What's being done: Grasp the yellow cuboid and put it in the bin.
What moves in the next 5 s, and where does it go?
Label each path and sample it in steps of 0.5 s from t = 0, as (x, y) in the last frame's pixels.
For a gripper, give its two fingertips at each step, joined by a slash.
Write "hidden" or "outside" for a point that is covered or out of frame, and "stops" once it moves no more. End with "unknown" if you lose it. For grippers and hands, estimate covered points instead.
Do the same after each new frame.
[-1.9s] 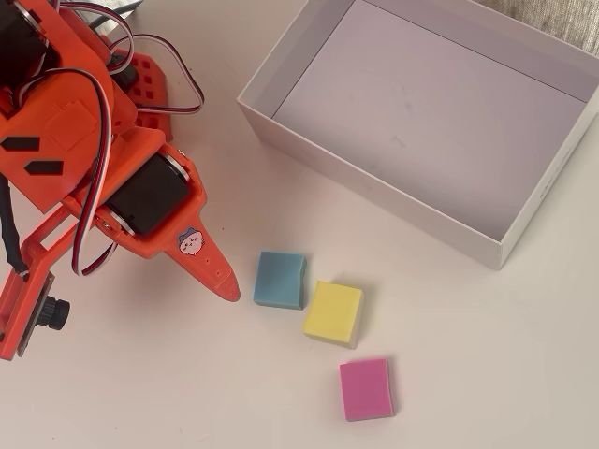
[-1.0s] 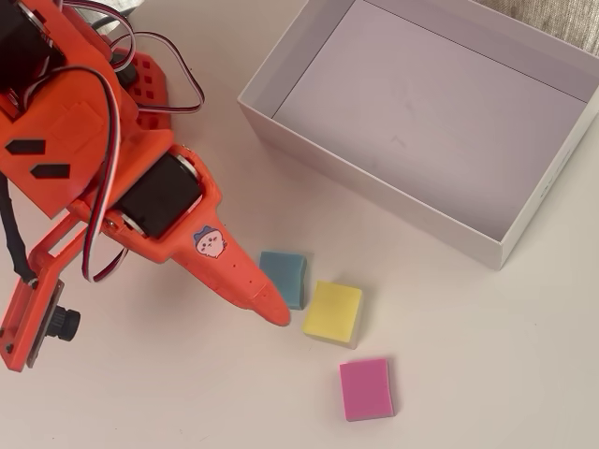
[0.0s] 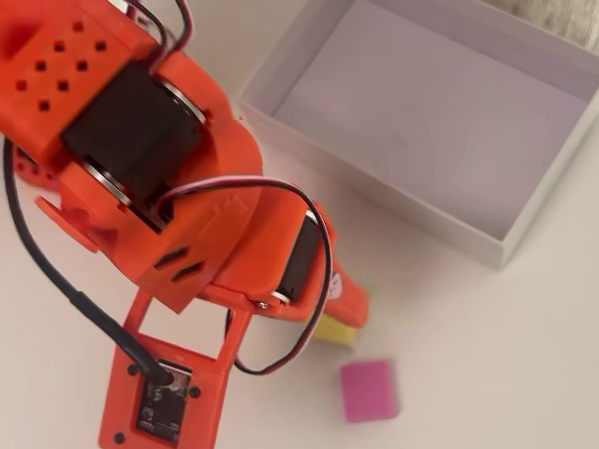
yellow cuboid: (333, 313) (333, 313) (333, 313) (333, 313) (335, 316) (339, 321) (317, 303) (316, 297) (327, 301) (335, 311) (349, 325)
orange robot gripper: (361, 324)/(295, 299) (371, 313)/(298, 297) (375, 317)/(303, 303) (372, 323)/(306, 307) (367, 326)/(308, 310) (369, 330)/(312, 313) (351, 313)/(291, 296) (351, 308)/(288, 290) (364, 312)/(299, 293) (372, 321)/(307, 302) (397, 332)/(315, 313)

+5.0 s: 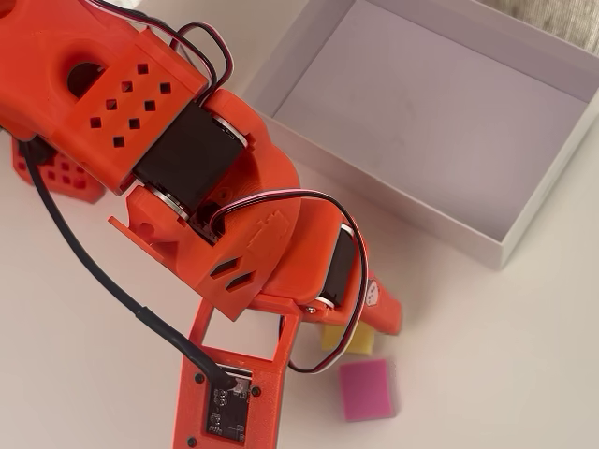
yellow cuboid: (349, 325) (341, 324) (330, 311) (389, 134) (386, 105) (376, 114) stops
orange robot gripper: (397, 332)/(315, 313) (373, 329)/(314, 314) (362, 319)/(303, 303) (411, 123)/(365, 141) (469, 58)/(382, 98) (438, 128)/(346, 162) (345, 258)/(285, 270) (280, 300)/(241, 297) (239, 290)/(223, 286) (224, 287)/(220, 285) (224, 287)/(220, 285)

